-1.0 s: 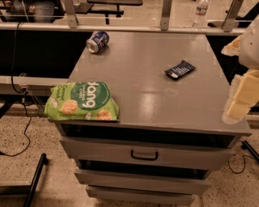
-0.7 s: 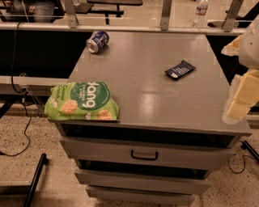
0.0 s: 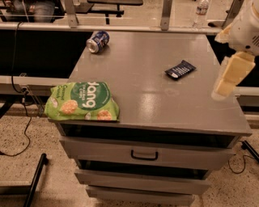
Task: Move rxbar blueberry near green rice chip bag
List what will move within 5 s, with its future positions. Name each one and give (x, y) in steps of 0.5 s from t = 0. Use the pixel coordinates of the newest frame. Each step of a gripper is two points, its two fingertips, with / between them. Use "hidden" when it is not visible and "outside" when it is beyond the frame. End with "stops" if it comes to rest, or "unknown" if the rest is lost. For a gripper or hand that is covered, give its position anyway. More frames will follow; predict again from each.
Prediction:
dark blue rxbar wrapper: (180, 70) (180, 70) (180, 70) (180, 70) (180, 70) (180, 70) (180, 69) (177, 69) (171, 69) (161, 64) (153, 63)
robot gripper with cream fingers: (217, 97)/(216, 39) (200, 71)/(210, 24) (188, 67)/(202, 28) (180, 69)/(194, 36) (175, 76)/(189, 47) (173, 78)/(183, 56) (172, 77)/(177, 63) (171, 73)/(173, 65) (167, 67)/(168, 64) (161, 57)/(159, 54) (152, 54)/(150, 51)

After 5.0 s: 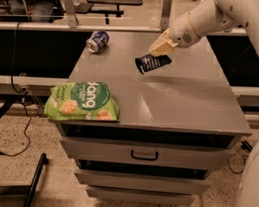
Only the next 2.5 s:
dark blue rxbar wrapper: (153, 63) (144, 67) (136, 73) (130, 78) (129, 83) (129, 87)
robot gripper with cream fingers: (152, 54)/(150, 51) (143, 58)/(141, 53) (135, 62)/(133, 58) (129, 67)/(127, 61) (127, 70)/(124, 59) (125, 74)/(121, 58)

